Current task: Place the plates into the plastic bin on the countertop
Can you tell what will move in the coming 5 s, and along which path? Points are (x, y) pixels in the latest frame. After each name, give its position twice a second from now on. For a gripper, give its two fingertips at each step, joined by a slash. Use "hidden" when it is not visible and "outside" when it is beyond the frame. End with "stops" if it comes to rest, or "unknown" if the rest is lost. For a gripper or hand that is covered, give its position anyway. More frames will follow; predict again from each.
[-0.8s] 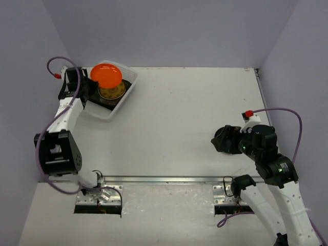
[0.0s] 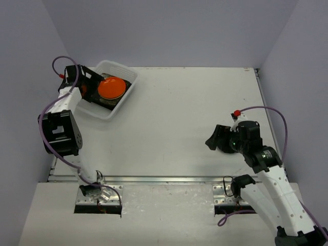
round black plate: (229, 140) (229, 140) (224, 137) (217, 133) (202, 133) (180, 138) (168, 136) (129, 101) (108, 83) (112, 87) (112, 87)
robot's left gripper: (96, 95)/(104, 81) (121, 103)/(134, 96) (130, 128)/(142, 125) (132, 128)/(143, 126) (136, 128)/(146, 126) (151, 137)/(160, 134) (162, 135)/(163, 135) (100, 83)/(100, 82) (100, 91)/(106, 80) (98, 92)/(107, 79) (98, 82)/(114, 74)
robot's right gripper: (207, 142)/(223, 144) (231, 138)/(246, 149) (231, 136)/(242, 146) (230, 135)/(232, 137) (220, 134)/(220, 134) (192, 136)/(192, 136) (181, 135)/(187, 138) (188, 137)/(200, 141) (190, 142)/(202, 146) (191, 137)/(205, 140) (204, 128)/(221, 128)

